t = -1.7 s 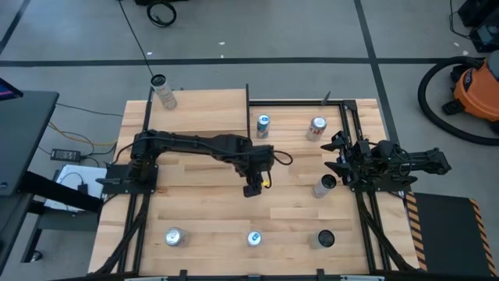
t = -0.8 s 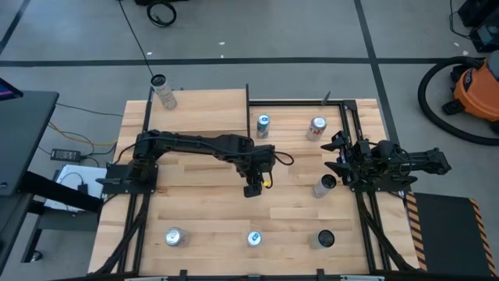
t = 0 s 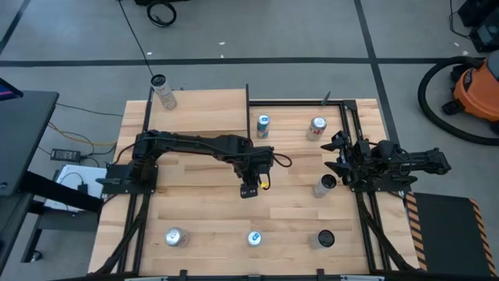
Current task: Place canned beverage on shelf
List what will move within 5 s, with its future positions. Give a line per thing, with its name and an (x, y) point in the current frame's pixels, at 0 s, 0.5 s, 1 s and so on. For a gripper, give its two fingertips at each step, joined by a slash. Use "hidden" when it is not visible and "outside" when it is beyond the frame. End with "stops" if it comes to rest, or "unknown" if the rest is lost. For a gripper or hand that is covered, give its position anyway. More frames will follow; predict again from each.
tall white can with black lid: hidden hidden hidden (226, 122) (207, 94) (202, 94) (196, 95) (190, 95) stops
robot's left gripper: (252, 174)/(254, 187) (241, 164)/(242, 177) (239, 140)/(240, 154) (225, 112)/(227, 126) (203, 84)/(209, 95) (192, 73)/(200, 83) (193, 86)/(199, 96) (187, 84)/(194, 94) (190, 85)/(195, 95) (186, 82)/(192, 92) (186, 90)/(192, 100)

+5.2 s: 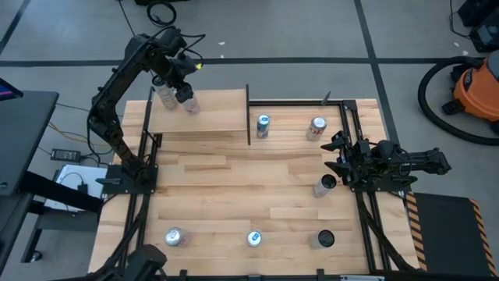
robot's left gripper: (184, 89)/(190, 98) (181, 86)/(187, 95) (180, 85)/(188, 96) (181, 80)/(188, 91) (175, 69)/(187, 78) (180, 74)/(193, 81) (175, 72)/(190, 77) (169, 82)/(184, 88) (167, 84)/(182, 90) (171, 86)/(186, 91) (172, 85)/(187, 91)

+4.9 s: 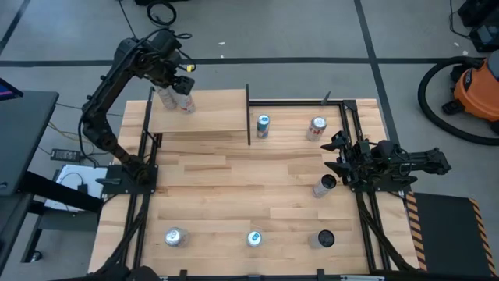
robot's left gripper: (172, 85)/(186, 90) (174, 86)/(188, 93) (175, 85)/(185, 92) (176, 84)/(184, 93) (179, 85)/(184, 95) (177, 82)/(182, 92) (179, 82)/(184, 92) (179, 82)/(185, 92) (179, 80)/(187, 92) (176, 71)/(185, 83) (182, 71)/(191, 83)

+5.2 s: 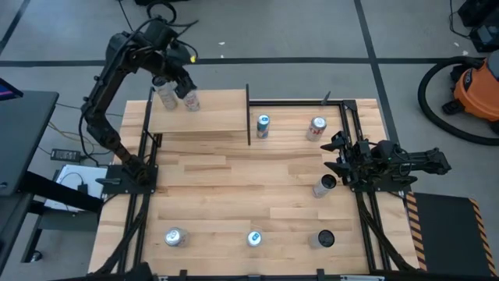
robot's left gripper: (189, 76)/(197, 89) (204, 87)/(210, 102) (217, 104)/(220, 119) (227, 111)/(230, 126) (219, 122)/(222, 137) (202, 122)/(206, 138) (204, 127)/(207, 143) (207, 131)/(210, 147) (213, 132)/(216, 148) (215, 131)/(218, 147) (214, 142)/(215, 158)
robot's right gripper: (324, 162)/(320, 147) (325, 162)/(320, 146) (325, 163)/(319, 148) (325, 163)/(319, 149) (346, 151)/(337, 137) (340, 137)/(336, 124) (317, 122)/(320, 108) (291, 107)/(299, 94) (272, 106)/(279, 96) (262, 111)/(269, 101) (262, 114)/(268, 104)

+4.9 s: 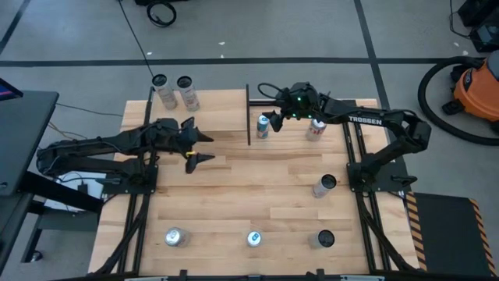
robot's left gripper: (214, 141)/(215, 156) (215, 149)/(215, 164) (220, 146)/(221, 161) (219, 146)/(220, 162) (210, 141)/(212, 157) (204, 139)/(205, 155) stops
robot's right gripper: (262, 114)/(268, 104) (261, 112)/(269, 103) (261, 110)/(268, 102) (260, 111)/(268, 103) (262, 115)/(269, 106) (261, 121)/(268, 113) (258, 122)/(266, 113) (257, 126)/(264, 117) stops

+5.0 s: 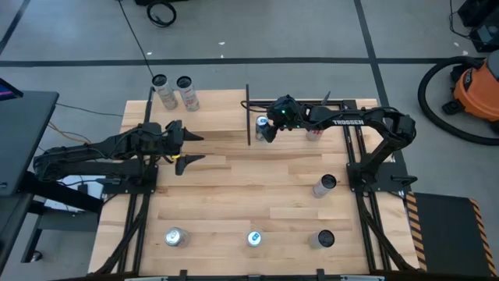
robot's right gripper: (259, 126)/(266, 118) (260, 125)/(265, 119) (259, 128)/(264, 121) (262, 132)/(268, 124) (258, 135)/(263, 126) (256, 137)/(260, 128) (254, 143)/(256, 131) (252, 125)/(256, 110) (260, 119)/(264, 104) (258, 121)/(262, 105) (254, 124)/(258, 110)

